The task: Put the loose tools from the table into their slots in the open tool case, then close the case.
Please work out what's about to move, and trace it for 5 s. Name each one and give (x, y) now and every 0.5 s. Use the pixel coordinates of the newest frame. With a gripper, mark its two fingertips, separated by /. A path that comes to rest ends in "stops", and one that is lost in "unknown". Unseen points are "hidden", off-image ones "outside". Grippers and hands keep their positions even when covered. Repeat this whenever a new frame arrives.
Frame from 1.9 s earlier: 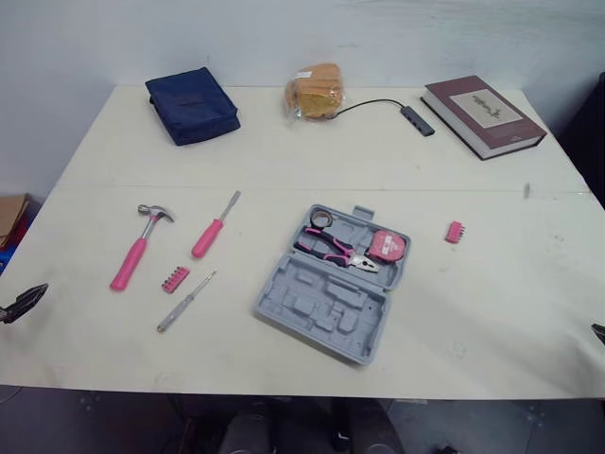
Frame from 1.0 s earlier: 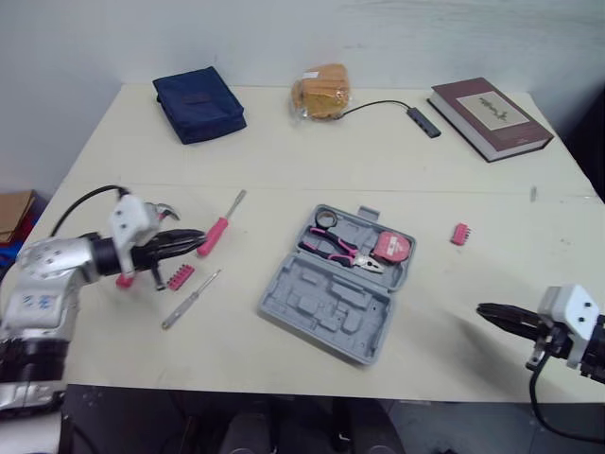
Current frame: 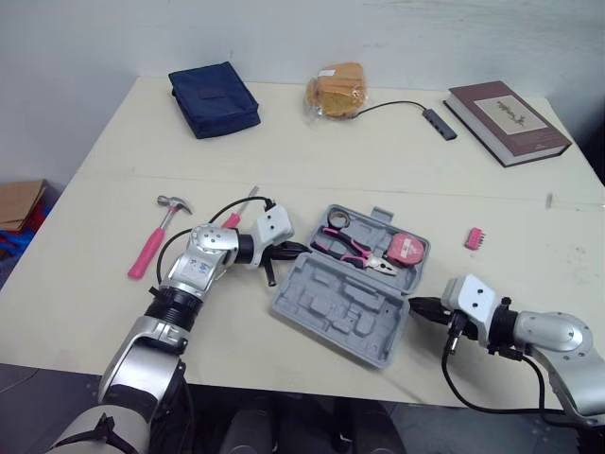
grey tool case: (351, 286) (343, 296) (342, 301) (342, 304) (342, 304) (341, 304) (340, 304) (338, 304) (341, 304) stops
clear tester screwdriver: hidden hidden hidden (197, 297) (198, 297) (198, 297) (196, 298) (195, 298) (229, 292) (262, 287) (299, 293)
left gripper: (307, 248)/(307, 252) (295, 271)/(294, 275) (290, 284)/(289, 288) (248, 262)/(252, 279) (90, 246)/(120, 267) (46, 257)/(87, 276) (116, 274)/(153, 294) (185, 290)/(218, 312) (220, 287)/(240, 305) (254, 284)/(262, 297) (290, 291)/(292, 300)
right gripper: (408, 304)/(409, 300) (397, 298)/(398, 294) (392, 297)/(393, 293) (444, 298)/(450, 282) (533, 309)/(559, 283) (528, 315)/(558, 282) (462, 316)/(480, 270) (396, 316)/(402, 258) (408, 319)/(414, 262) (419, 323)/(425, 266) (424, 330)/(432, 273)

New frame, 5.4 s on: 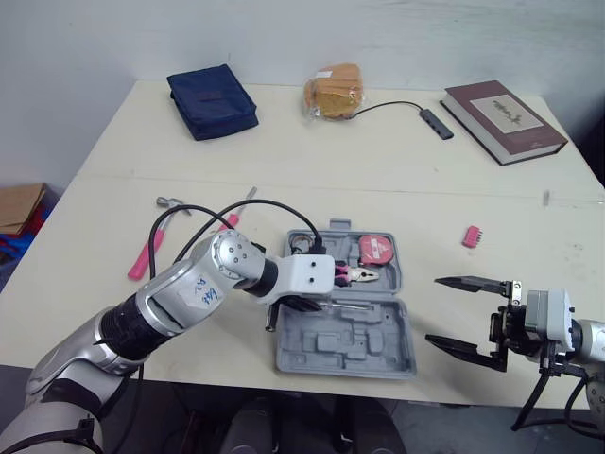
grey tool case: (344, 305) (344, 303) (342, 300) (339, 296) (339, 296) (339, 296) (339, 298) (342, 299) (341, 301) (337, 301) (330, 299)
pink-handled hammer: (158, 236) (158, 236) (158, 236) (159, 236) (160, 236) (160, 236) (162, 238) (164, 238) (162, 240) (156, 243) (146, 247)
pink bit holder: hidden hidden hidden hidden hidden (194, 270) (195, 272) hidden hidden (191, 277) (181, 281)
pink bit holder: (473, 236) (473, 236) (473, 236) (473, 237) (474, 237) (472, 237) (472, 240) (474, 242) (475, 242) (472, 240) (460, 234)
left gripper: (320, 302)/(321, 308) (323, 301)/(324, 308) (328, 293)/(327, 313) (338, 278)/(335, 306) (344, 280)/(341, 286) (339, 291)/(337, 295) (337, 294)/(336, 298) (329, 267)/(328, 281) (174, 261)/(198, 279) (17, 262)/(64, 281) (16, 258)/(57, 271)
right gripper: (425, 337)/(434, 280) (420, 335)/(430, 279) (416, 336)/(427, 280) (416, 340)/(427, 285) (419, 343)/(431, 289) (420, 342)/(434, 289) (420, 341)/(434, 288) (435, 328)/(454, 276) (514, 318)/(532, 276) (586, 311)/(603, 277) (547, 304)/(579, 265)

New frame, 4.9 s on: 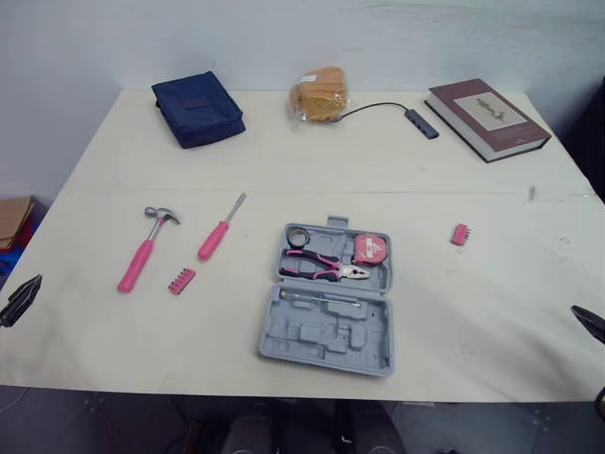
grey tool case: (330, 299) (330, 299) (331, 299) (331, 298) (335, 298) (339, 298) (339, 298) (341, 296) (346, 290) stops
clear tester screwdriver: (320, 299) (320, 299) (320, 299) (321, 298) (324, 298) (329, 298) (329, 298) (331, 295) (336, 288) stops
pink-handled hammer: (147, 247) (145, 247) (145, 241) (145, 235) (198, 238) (297, 270) (331, 306) (339, 312) (344, 306) stops
pink bit holder: (181, 281) (181, 281) (182, 279) (183, 278) (186, 276) (190, 275) hidden (192, 272) (194, 271) hidden (193, 274)
pink bit holder: (460, 234) (460, 234) (461, 234) (463, 234) (467, 235) stops
left gripper: (0, 260)/(42, 275) (78, 251)/(119, 256) (101, 243)/(132, 249) (125, 236)/(145, 242) (194, 235)/(203, 246) (296, 264)/(297, 280) (329, 300)/(328, 316) (340, 302)/(336, 327) (349, 285)/(339, 324) (351, 288)/(344, 303) (347, 303)/(345, 309)
right gripper: (572, 306)/(603, 270) (447, 296)/(474, 248) (429, 292)/(455, 241) (412, 288)/(437, 235) (415, 292)/(439, 238) (445, 315)/(468, 262) (452, 338)/(478, 285) (439, 341)/(467, 290) (433, 335)/(461, 286) (430, 331)/(458, 282) (429, 332)/(456, 283)

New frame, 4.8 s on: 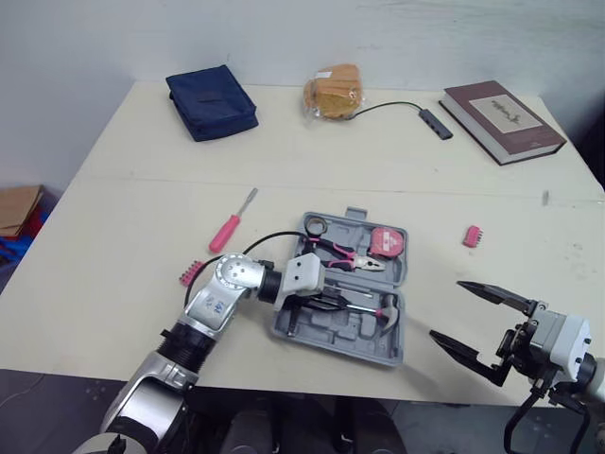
clear tester screwdriver: (333, 288) (330, 291) (329, 293) (328, 292) (324, 291) stops
pink-handled hammer: (342, 306) (338, 309) (337, 310) (336, 309) (333, 309) stops
pink bit holder: (192, 272) (193, 277) (193, 280) (191, 280) (184, 281) (180, 283) (183, 281) (183, 281) (183, 280) (230, 283) (270, 298)
pink bit holder: (474, 236) (467, 241) (464, 243) (465, 240) (462, 237) stops
left gripper: (348, 302)/(346, 307) (346, 306)/(344, 311) (316, 286)/(317, 301) (261, 244)/(267, 277) (61, 264)/(98, 281) (66, 269)/(103, 289) (144, 266)/(173, 290) (167, 270)/(187, 288) (177, 276)/(187, 287) (227, 276)/(232, 292) (269, 288)/(269, 307)
right gripper: (429, 331)/(457, 282) (428, 334)/(456, 285) (454, 332)/(485, 284) (504, 330)/(540, 284) (557, 337)/(594, 295) (529, 323)/(567, 286) (429, 329)/(447, 275) (400, 325)/(414, 268) (391, 318)/(407, 261) stops

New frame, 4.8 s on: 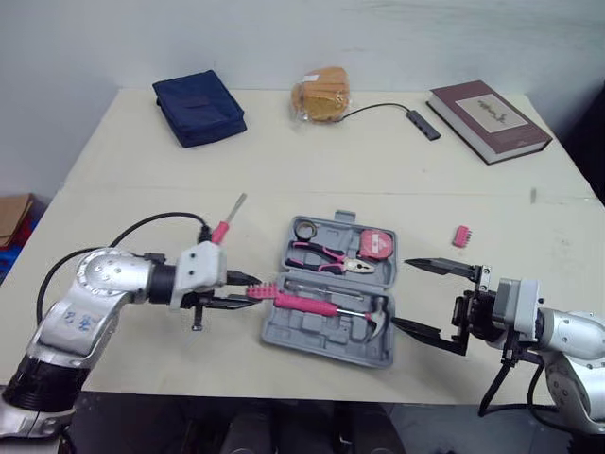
pink bit holder: (262, 291) (282, 308) (286, 316) (293, 314) (293, 310) (293, 309) (296, 309) (299, 310) (295, 311) (291, 311) (287, 311)
left gripper: (262, 282)/(262, 300) (281, 297)/(281, 317) (284, 306)/(283, 323) (290, 305)/(289, 321) (292, 291)/(287, 321) (292, 291)/(289, 297) (290, 302)/(288, 306) (299, 304)/(297, 308) (156, 270)/(181, 287) (138, 238)/(170, 265) (203, 208)/(231, 244)
right gripper: (390, 318)/(404, 261) (388, 323)/(401, 267) (391, 331)/(404, 275) (392, 331)/(405, 275) (392, 327)/(406, 271) (388, 320)/(403, 264) (380, 306)/(398, 250) (388, 302)/(409, 250) (514, 321)/(549, 296) (534, 305)/(579, 296) (484, 265)/(535, 264)

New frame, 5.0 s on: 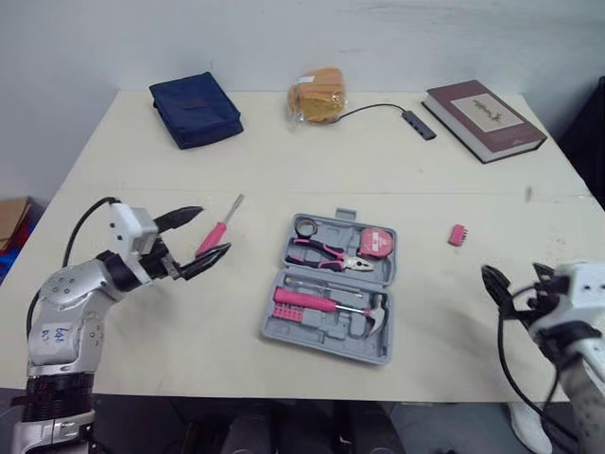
grey tool case: (333, 288) (332, 288) (331, 287) (331, 287) (331, 287) (332, 287) (332, 287) (330, 286) (325, 285) stops
pink-handled hammer: (330, 305) (329, 305) (328, 304) (328, 304) (328, 304) (329, 304) (330, 304) (327, 303) (322, 302) stops
pink bit holder: (287, 311) (286, 311) (285, 310) (285, 310) (285, 310) (286, 310) (286, 310) (283, 309) (278, 308) (276, 306) (273, 304)
pink bit holder: (458, 235) (457, 234) (456, 234) (456, 233) (461, 235) (411, 274) (360, 313) (336, 324) (330, 319) (325, 318) (321, 318)
left gripper: (203, 208)/(231, 244) (237, 214)/(260, 256) (271, 219)/(289, 269) (276, 223)/(293, 272) (277, 225)/(292, 274) (275, 244)/(285, 297) (274, 264)/(277, 319) (273, 274)/(275, 331) (272, 278)/(275, 334) stops
right gripper: (484, 265)/(535, 264) (460, 249)/(507, 250) (436, 234)/(479, 236) (440, 233)/(470, 238) (454, 236)/(469, 240) (408, 278)/(418, 273) (363, 321)/(366, 306) (341, 334)/(342, 315) (334, 328)/(336, 309) (329, 328)/(331, 307) (324, 328)/(326, 307)

